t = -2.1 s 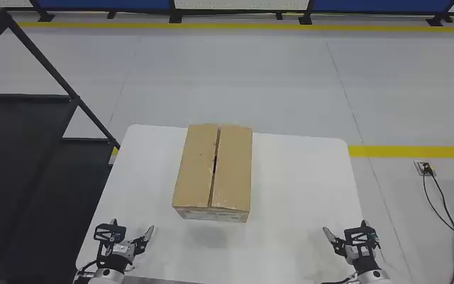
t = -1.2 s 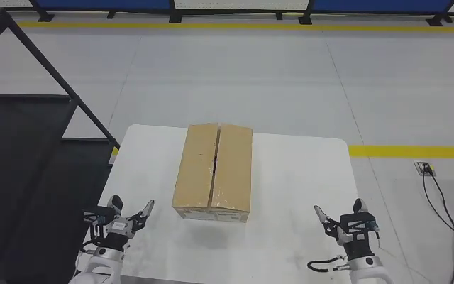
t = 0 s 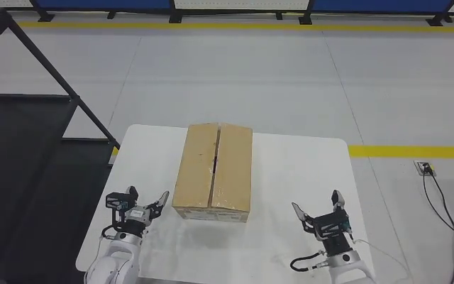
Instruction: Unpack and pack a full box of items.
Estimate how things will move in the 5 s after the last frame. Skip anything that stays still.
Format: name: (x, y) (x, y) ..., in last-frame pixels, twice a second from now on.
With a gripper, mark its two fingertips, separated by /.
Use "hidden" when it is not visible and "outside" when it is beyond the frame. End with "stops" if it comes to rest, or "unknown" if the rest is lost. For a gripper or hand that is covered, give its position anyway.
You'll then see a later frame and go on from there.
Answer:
brown cardboard box: (214, 173) (216, 173) (219, 174) (223, 174) (228, 174) (232, 173) (236, 171) (239, 171) stops
robot's left gripper: (130, 188)/(170, 193) (144, 189)/(182, 197) (151, 189)/(189, 199) (157, 189)/(194, 202) (169, 185)/(206, 200) (180, 183)/(216, 201) (193, 182)/(227, 205) (204, 181)/(238, 207) (169, 177)/(208, 194) (157, 175)/(197, 188) (160, 175)/(200, 189)
robot's right gripper: (289, 205)/(337, 190) (281, 209)/(327, 191) (279, 211)/(322, 193) (272, 213)/(315, 191) (274, 216)/(317, 193) (276, 217)/(317, 194) (272, 220)/(313, 196) (255, 224)/(293, 197) (241, 226)/(279, 197) (237, 221)/(274, 195) (249, 212)/(286, 189)

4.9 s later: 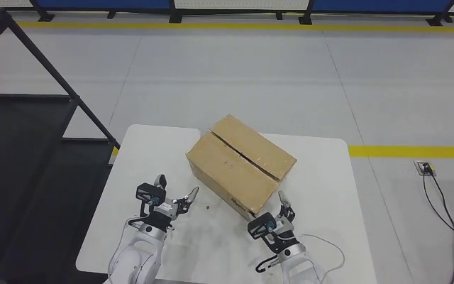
brown cardboard box: (240, 168) (241, 166) (242, 165) (243, 165) (243, 165) (244, 165) (245, 167) (247, 168) (249, 168) stops
robot's left gripper: (160, 175)/(200, 189) (161, 174)/(201, 189) (162, 176)/(202, 192) (146, 166)/(186, 173) (145, 149)/(181, 153) (169, 145)/(202, 155) (171, 148)/(203, 160) (171, 153)/(203, 167) (174, 158)/(206, 175) (173, 160)/(206, 177) (154, 162)/(189, 174)
robot's right gripper: (246, 213)/(284, 190) (260, 208)/(298, 186) (269, 205)/(311, 186) (271, 206)/(314, 187) (274, 213)/(318, 194) (285, 215)/(329, 199) (294, 203)/(338, 193) (296, 198)/(340, 188) (300, 181)/(330, 172) (303, 177)/(327, 171) (301, 165)/(310, 163)

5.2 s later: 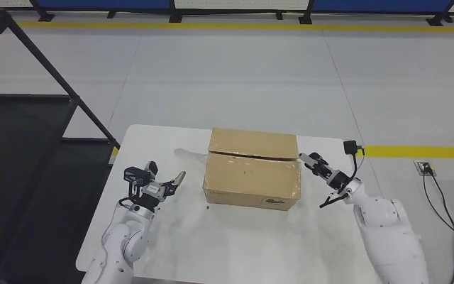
brown cardboard box: (253, 169) (246, 170) (238, 170) (230, 172) (227, 173) (230, 173) (233, 175) stops
robot's left gripper: (151, 162)/(186, 174) (149, 165)/(185, 176) (145, 166)/(180, 173) (142, 165)/(178, 171) (147, 165)/(181, 172) (152, 168)/(186, 179) (156, 173)/(190, 187) (158, 175)/(191, 189) (155, 173)/(189, 186) (155, 174)/(188, 189) (153, 175)/(186, 189)
robot's right gripper: (300, 155)/(309, 157) (287, 154)/(295, 158) (278, 161)/(285, 162) (268, 169)/(275, 166) (276, 173)/(284, 168) (288, 181)/(296, 171) (282, 188)/(289, 175) (281, 192)/(283, 180) (276, 201)/(275, 186) (289, 189)/(288, 177) (289, 182)/(288, 173)

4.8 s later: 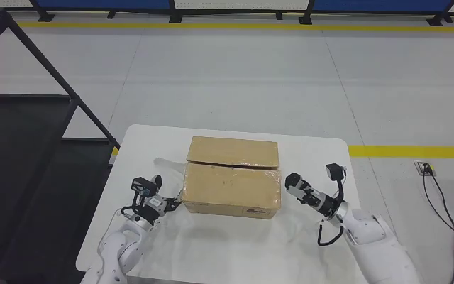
robot's left gripper: (156, 176)/(189, 192) (142, 172)/(177, 181) (136, 167)/(169, 174) (144, 167)/(172, 183) (160, 184)/(183, 213) (164, 189)/(187, 219) (165, 188)/(188, 216) stops
robot's right gripper: (288, 189)/(287, 177) (287, 174)/(282, 169) (285, 184)/(272, 175) (282, 231)/(268, 199) (282, 253)/(270, 218) (282, 208)/(272, 194) (282, 202)/(275, 192) (281, 166)/(270, 182) (273, 142)/(263, 162) (268, 113)/(261, 134) (251, 109)/(256, 125)

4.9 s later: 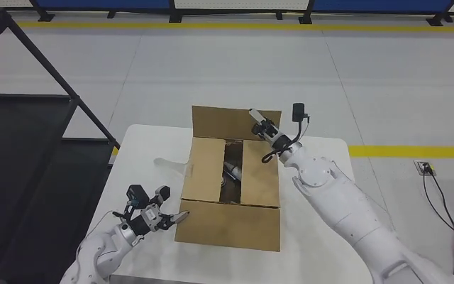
robot's left gripper: (166, 186)/(189, 215) (174, 187)/(196, 217) (173, 190)/(195, 220) (174, 192)/(195, 223) (170, 188)/(192, 219) (154, 184)/(182, 211) (150, 183)/(180, 210) (154, 187)/(184, 216) (162, 183)/(196, 212) (156, 170)/(196, 190) (137, 175)/(177, 190)
robot's right gripper: (251, 109)/(256, 125) (251, 108)/(258, 125) (251, 102)/(265, 123) (244, 110)/(260, 130) (244, 103)/(255, 123) (219, 134)/(234, 145) (213, 150)/(230, 164) (208, 147)/(220, 165) (204, 134)/(210, 155) (196, 133)/(197, 154) (210, 129)/(207, 149)

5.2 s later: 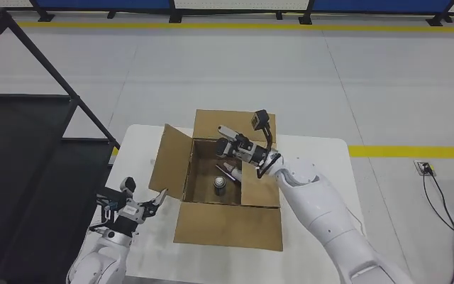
robot's left gripper: (128, 178)/(169, 190) (121, 181)/(162, 190) (121, 187)/(160, 195) (118, 185)/(159, 193) (112, 174)/(157, 186) (152, 159)/(193, 188) (195, 161)/(227, 194) (207, 164)/(236, 189) (232, 172)/(258, 185) (243, 175)/(265, 184) (250, 168)/(271, 178)
robot's right gripper: (221, 127)/(216, 145) (237, 126)/(228, 143) (247, 132)/(239, 142) (246, 133)/(239, 143) (249, 140)/(241, 146) (272, 149)/(259, 148) (291, 165)/(275, 158) (295, 173)/(277, 161) (310, 177)/(292, 166) (322, 170)/(301, 161) (329, 166)/(306, 159)

